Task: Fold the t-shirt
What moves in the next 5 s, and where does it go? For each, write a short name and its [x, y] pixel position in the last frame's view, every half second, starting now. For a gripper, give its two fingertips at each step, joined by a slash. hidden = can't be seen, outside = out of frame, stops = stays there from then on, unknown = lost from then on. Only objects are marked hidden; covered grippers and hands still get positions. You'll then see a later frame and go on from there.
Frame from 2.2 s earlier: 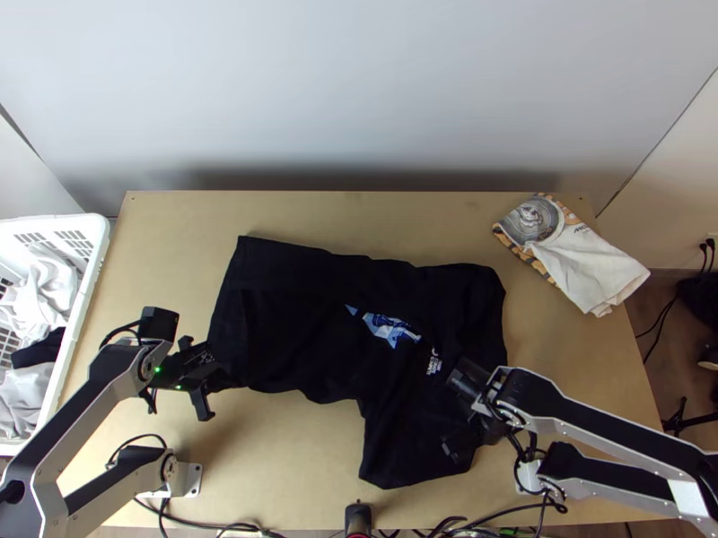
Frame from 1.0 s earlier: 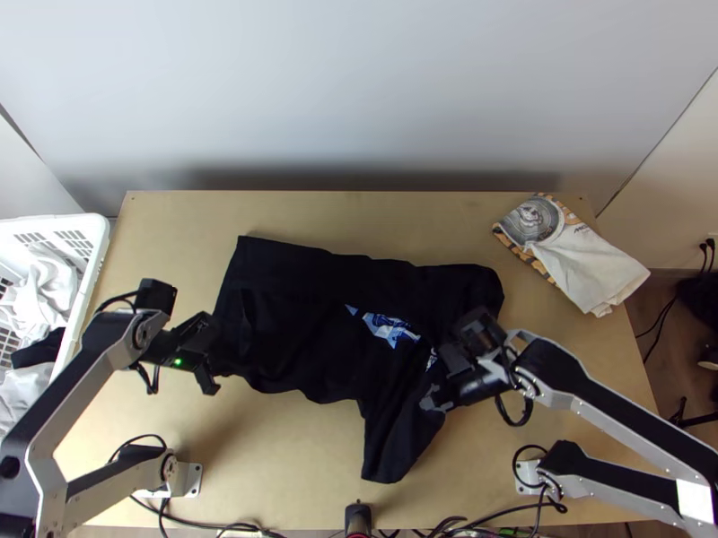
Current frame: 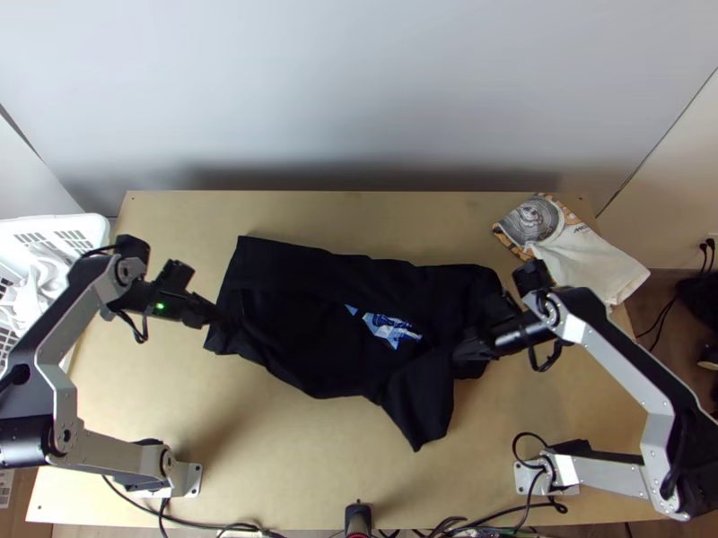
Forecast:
black t-shirt: [361, 324] [360, 317] [360, 310] [359, 304] [359, 298] stops
robot's left gripper: [231, 321]/[231, 321] [213, 312]/[213, 312] [207, 304]/[207, 304] [226, 282]/[226, 282] [230, 260]/[230, 260] [231, 237]/[231, 237] [247, 246]/[247, 246] [247, 251]/[247, 251] [243, 257]/[243, 257] stops
robot's right gripper: [449, 358]/[449, 358] [477, 346]/[477, 346] [490, 330]/[490, 330] [484, 307]/[484, 307] [486, 294]/[486, 294] [489, 292]/[489, 292] [481, 292]/[481, 292] [484, 292]/[484, 292] [469, 279]/[499, 290] [440, 324]/[473, 344] [419, 357]/[452, 373]

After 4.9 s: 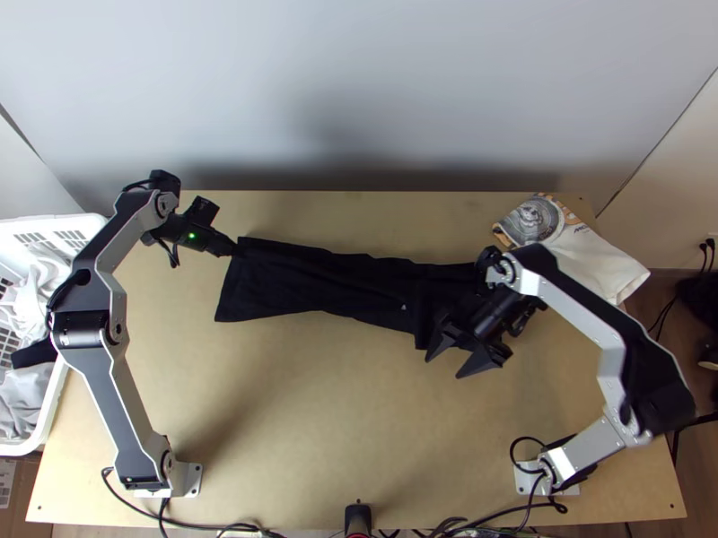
black t-shirt: [360, 293] [360, 293] [360, 291] [360, 291] [360, 291] [360, 290] [360, 290] [360, 291] [361, 297] [361, 311] [363, 312]
robot's right gripper: [421, 361]/[455, 379] [413, 326]/[442, 331] [408, 299]/[437, 295] [415, 264]/[450, 253] [426, 238]/[465, 221] [451, 272]/[490, 266] [459, 320]/[500, 320] [472, 327]/[475, 328] [479, 364]/[479, 364] [454, 392]/[454, 392] [407, 384]/[432, 355]

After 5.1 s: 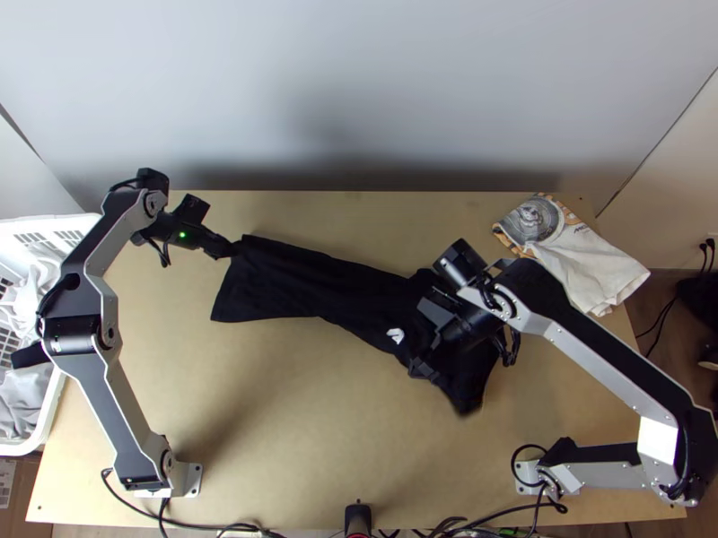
robot's left gripper: [227, 248]/[241, 256] [200, 256]/[221, 265] [180, 298]/[203, 309] [213, 310]/[231, 317] [230, 306]/[246, 312] [235, 299]/[242, 302] [234, 292]/[234, 292] [233, 291]/[233, 291] [234, 288]/[234, 288] [232, 279]/[232, 279] [234, 261]/[234, 261]
robot's right gripper: [405, 379]/[430, 350] [403, 351]/[431, 325] [381, 311]/[416, 304] [357, 308]/[393, 305] [336, 318]/[371, 316] [342, 323]/[375, 322] [349, 336]/[382, 333] [354, 367]/[386, 356] [326, 328]/[356, 314] [302, 288]/[333, 279] [309, 296]/[340, 288]

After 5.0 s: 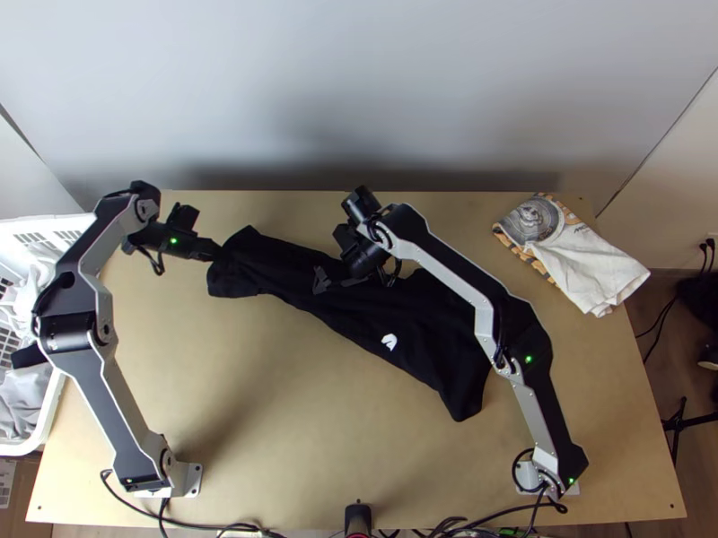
black t-shirt: [362, 310] [363, 311] [363, 310] [350, 306] [346, 305] [346, 305] [346, 304] [347, 304] [350, 298] [366, 303] [385, 310]
robot's left gripper: [234, 261]/[234, 261] [246, 270]/[246, 270] [240, 271]/[251, 274] [221, 266]/[241, 272] [215, 262]/[234, 265] [201, 261]/[221, 266] [215, 259]/[231, 259] [235, 252]/[235, 252] [240, 230]/[240, 230] [274, 218]/[274, 218] [336, 226]/[336, 227]
robot's right gripper: [309, 296]/[340, 288] [310, 297]/[340, 287] [314, 304]/[344, 293] [321, 310]/[351, 301] [328, 315]/[358, 306] [332, 315]/[362, 305] [332, 317]/[361, 307] [333, 317]/[363, 307] [333, 316]/[363, 306] [352, 284]/[383, 277] [402, 252]/[434, 252]

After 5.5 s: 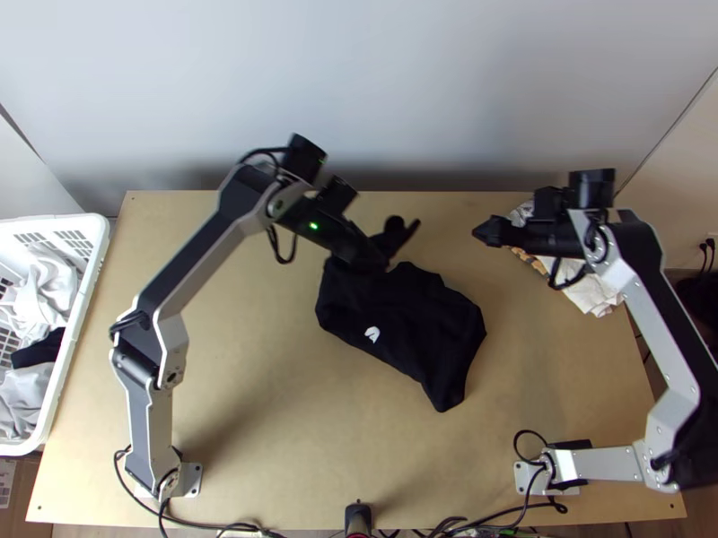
robot's left gripper: [386, 264]/[386, 264] [425, 312]/[425, 313] [445, 343]/[445, 343] [460, 340]/[471, 363] [435, 283]/[449, 309] [350, 283]/[365, 307] [343, 280]/[358, 305] [340, 275]/[356, 300] stops
robot's right gripper: [467, 231]/[500, 238] [496, 240]/[531, 249] [508, 245]/[543, 255] [503, 250]/[538, 259] [472, 264]/[506, 271] [400, 313]/[430, 324] [402, 337]/[431, 358] [438, 352]/[470, 376] [465, 318]/[498, 338] [478, 319]/[502, 333] [473, 318]/[485, 332]

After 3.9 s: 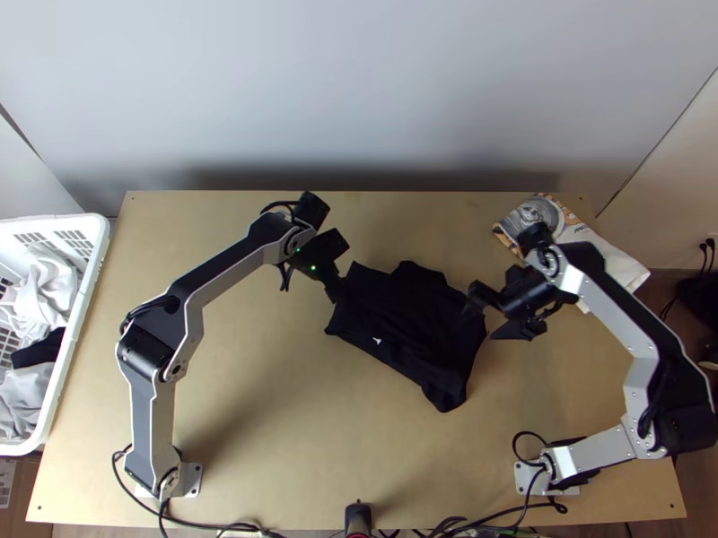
black t-shirt: [407, 328] [407, 328] [407, 328] [407, 328] [407, 328] [406, 328] [405, 321] [406, 301] [422, 259] [463, 200] [505, 183]
robot's right gripper: [457, 318]/[491, 338] [479, 318]/[506, 333] [471, 320]/[484, 334] [485, 318]/[498, 331] [467, 332]/[481, 342] [438, 333]/[453, 339] [440, 330]/[441, 330] [426, 299]/[428, 298] [406, 249]/[409, 247] [457, 181]/[461, 180] [533, 168]/[537, 167]

